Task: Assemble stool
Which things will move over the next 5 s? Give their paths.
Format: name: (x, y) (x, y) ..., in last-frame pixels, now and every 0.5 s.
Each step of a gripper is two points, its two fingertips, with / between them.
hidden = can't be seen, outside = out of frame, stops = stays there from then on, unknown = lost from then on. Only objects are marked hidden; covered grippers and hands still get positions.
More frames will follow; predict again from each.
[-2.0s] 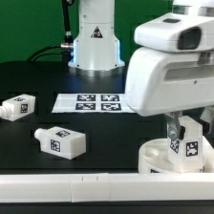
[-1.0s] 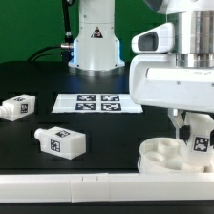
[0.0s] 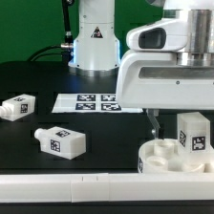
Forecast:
white stool leg: (194, 140) (194, 140) (194, 140) (194, 140) (198, 140) (194, 143) (196, 144) (198, 145) stops
gripper: (164, 137)/(212, 139) (179, 138)/outside (172, 145)/outside (178, 142)/outside (185, 140)/(209, 141) (186, 137)/(203, 146) (192, 137)/(199, 146) (199, 138)/(196, 147) (201, 140)/(192, 147) (204, 138)/(189, 150) (212, 115)/(203, 126)

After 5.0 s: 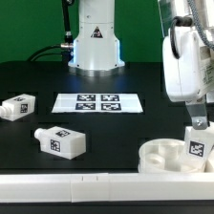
white stool leg: (199, 146) (199, 146) (199, 146) (199, 146) (199, 146) (198, 146) (197, 147) (184, 149) (169, 150) (156, 147) (151, 145)
gripper: (212, 115)/(203, 126) (196, 115)/(206, 123) (181, 113)/(212, 117) (180, 118)/outside (184, 128)/outside (182, 137)/(210, 125) (186, 144)/(209, 134) (174, 142)/(196, 140) (159, 139)/(183, 144) (151, 136)/(168, 145) (148, 134)/(159, 143)

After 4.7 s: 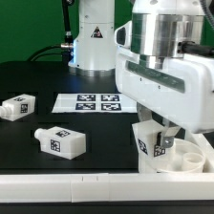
white stool leg: (62, 142) (62, 142) (62, 142) (62, 142) (62, 142) (62, 142) (62, 142) (62, 142) (61, 143) (61, 143) (69, 133)
gripper: (149, 134)/(161, 143) (145, 129)/(165, 144) (145, 111)/(172, 125) (114, 106)/(143, 116) (112, 106)/(144, 116) (95, 110)/(140, 112) (72, 113)/(113, 108) (57, 117)/(91, 109) (51, 146)/(83, 135) (53, 146)/(72, 140) (65, 129)/(84, 130)

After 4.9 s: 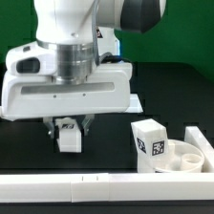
white stool leg: (69, 134) (71, 127) (74, 126) (75, 128) (75, 128) (75, 128) (75, 128) (74, 128) (76, 119) (101, 88) (144, 81)
gripper: (60, 134)/(79, 134) (63, 129)/(82, 130) (63, 125)/(80, 127) (59, 122)/(91, 125) (48, 119)/(85, 122) (55, 119)/(90, 121) (54, 123)/(88, 127) (56, 125)/(83, 130) (64, 117)/(81, 119) (80, 88)/(99, 88) (137, 70)/(159, 71)

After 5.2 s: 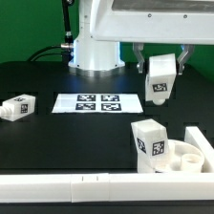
white stool leg: (151, 145) (151, 145) (151, 145) (151, 145) (151, 145) (153, 144) (155, 143) (155, 144) (154, 144) stops
white stool leg: (161, 79) (185, 92) (201, 105) (201, 118) (200, 128) (201, 131) (200, 135) (199, 137) stops
gripper: (148, 72)/(171, 73) (174, 85)/(197, 86) (195, 96)/outside (193, 104)/(212, 106) (195, 115)/(212, 116) (195, 117)/(212, 118) (191, 125)/(209, 127) (193, 127)/(211, 129) (192, 108)/outside (195, 104)/outside (204, 108)/outside

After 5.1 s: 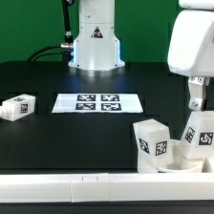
white stool leg: (153, 145) (153, 145) (153, 145) (153, 145) (148, 140) (140, 128) (134, 121) (132, 122) (134, 127) (140, 132) (146, 137)
round white stool seat: (171, 162) (171, 162) (171, 162) (171, 162) (167, 159) (159, 155) (155, 153) (154, 154) (158, 156) (164, 158) (170, 160)
white stool leg: (199, 137) (198, 137) (198, 137) (198, 137) (196, 136) (185, 136) (172, 136) (164, 139) (167, 142) (175, 143) (182, 144)
gripper: (201, 108)/outside outside (210, 118)/(197, 106) (210, 139)/(203, 124) (203, 135)/(205, 129) (178, 133)/(195, 133) (173, 132)/(194, 137) (152, 136)/(175, 145) (156, 141)/(170, 154) (170, 139)/(177, 151) (185, 142)/(181, 150)

